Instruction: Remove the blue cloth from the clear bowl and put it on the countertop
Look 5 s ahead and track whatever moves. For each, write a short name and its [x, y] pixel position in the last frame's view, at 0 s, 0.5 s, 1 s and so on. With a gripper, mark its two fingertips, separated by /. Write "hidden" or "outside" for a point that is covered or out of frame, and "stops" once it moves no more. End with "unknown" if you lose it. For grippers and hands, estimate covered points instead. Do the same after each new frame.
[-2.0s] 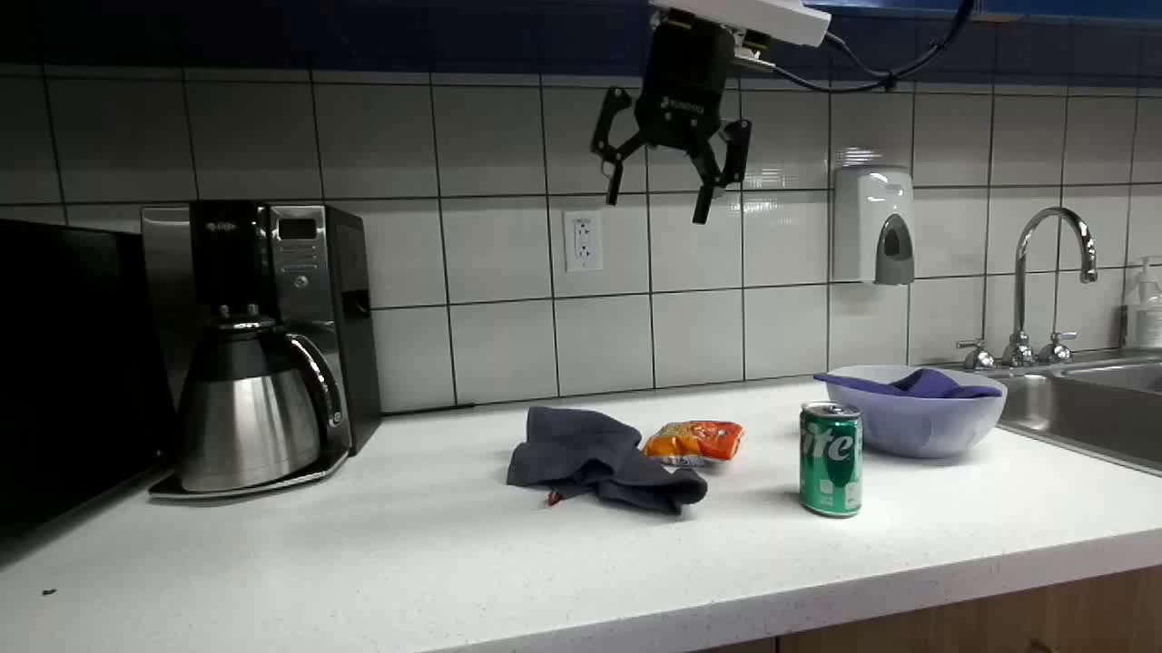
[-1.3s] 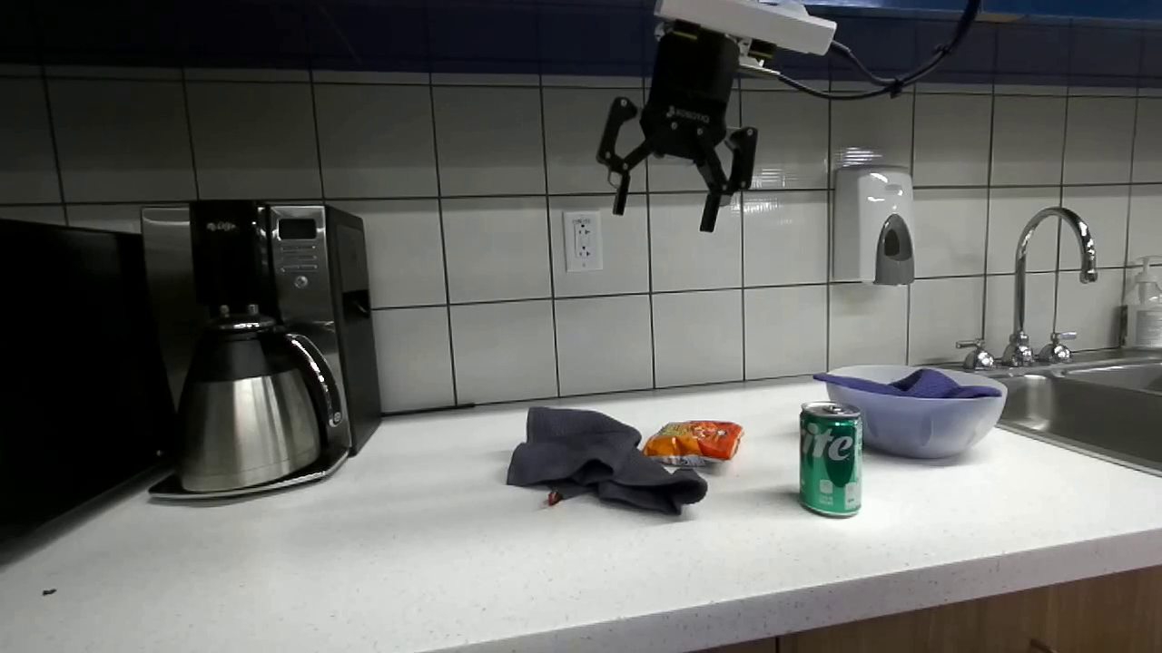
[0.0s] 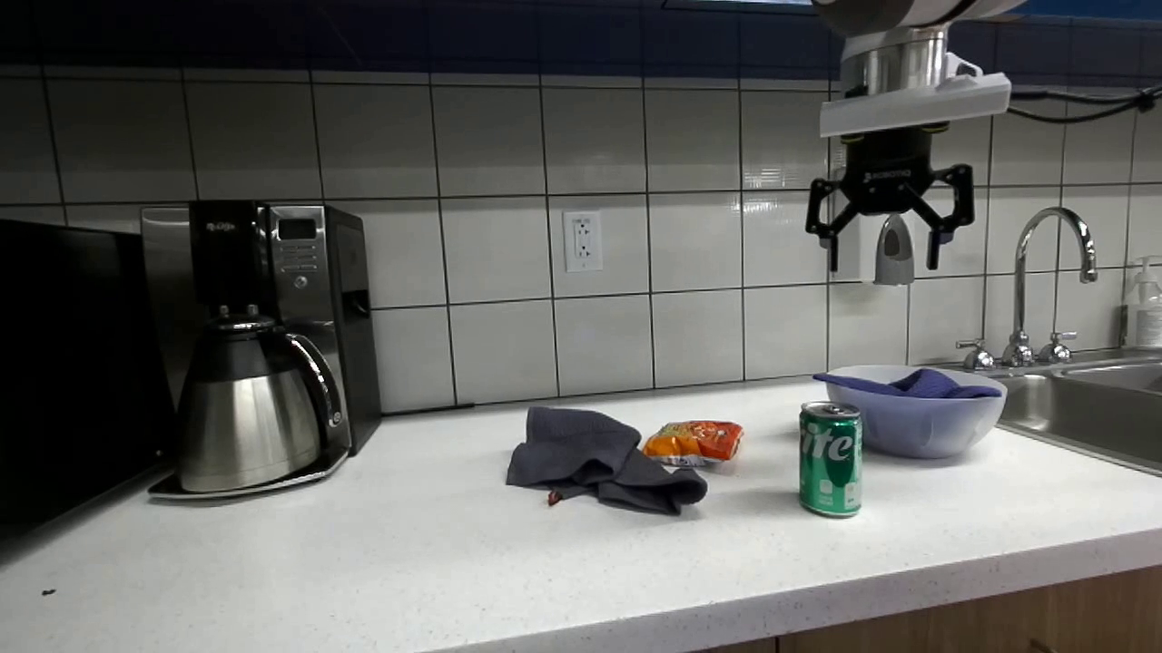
gripper: [929, 268]/[839, 271] [996, 298]/[901, 298] [999, 322]/[909, 317] [953, 342]/[874, 332] [930, 361]/[857, 347] [954, 381]/[875, 368] [968, 391]/[885, 381] [982, 384]/[898, 379] [1002, 395]/[916, 393] [995, 395]/[912, 394] [979, 406]/[898, 404]

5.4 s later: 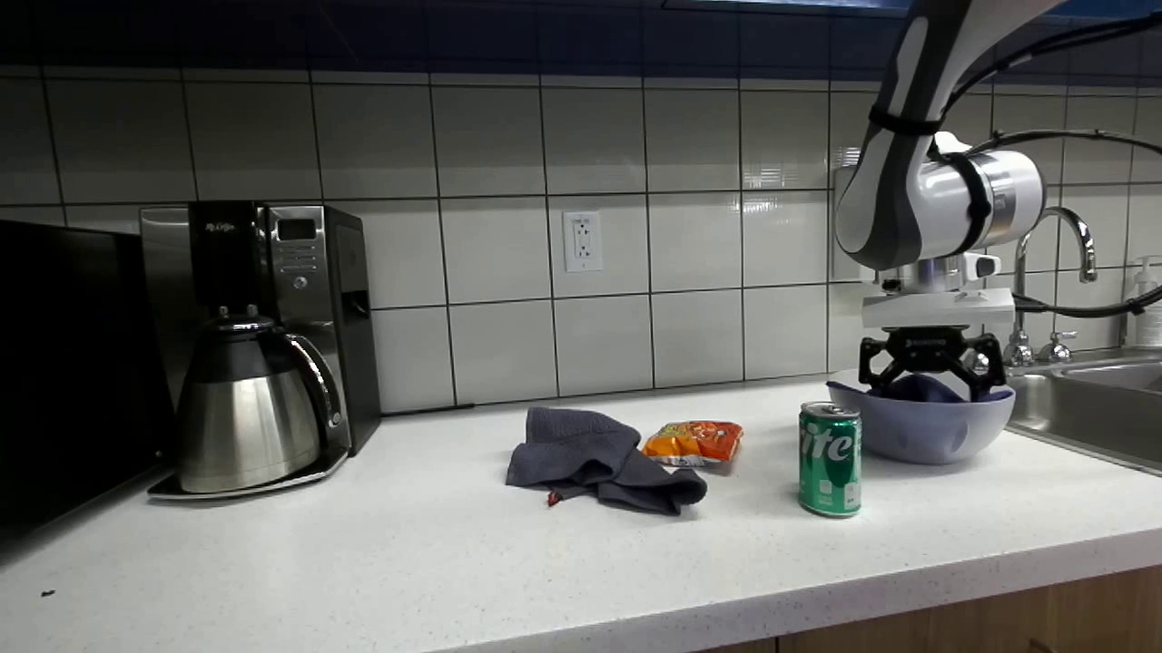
blue cloth: [921, 415] [921, 415] [916, 414] [905, 398] [887, 362] [868, 323] [848, 285] [813, 278] [758, 286] [706, 297] [670, 323]
gripper: [972, 416]/[892, 415] [952, 421]/[900, 420] [925, 422]/[920, 422] [893, 392]/[890, 392] [894, 312]/[891, 312] [880, 269]/[877, 269] [848, 226]/[845, 226] [817, 210]/[814, 209] [757, 223]/[754, 222] [705, 224]/[703, 223] [660, 259]/[657, 258]

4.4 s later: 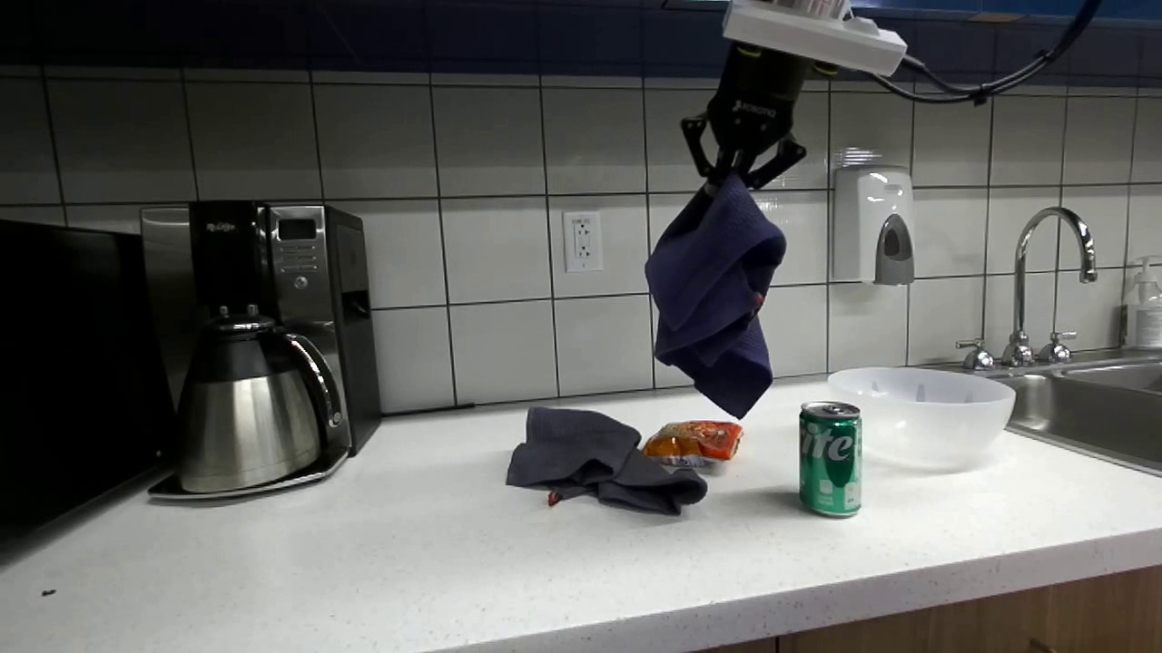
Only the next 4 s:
blue cloth: [714, 292] [677, 318] [652, 349] [651, 391] [656, 437] [666, 470] [677, 483] [685, 495] [688, 501]
gripper: [715, 221]/[712, 221] [666, 253]/[663, 252] [648, 287]/[645, 286] [641, 330]/[638, 330] [653, 385]/[649, 384] [674, 431]/[671, 431] [706, 455]/[697, 455] [724, 437]/[667, 435] [729, 360]/[645, 356]

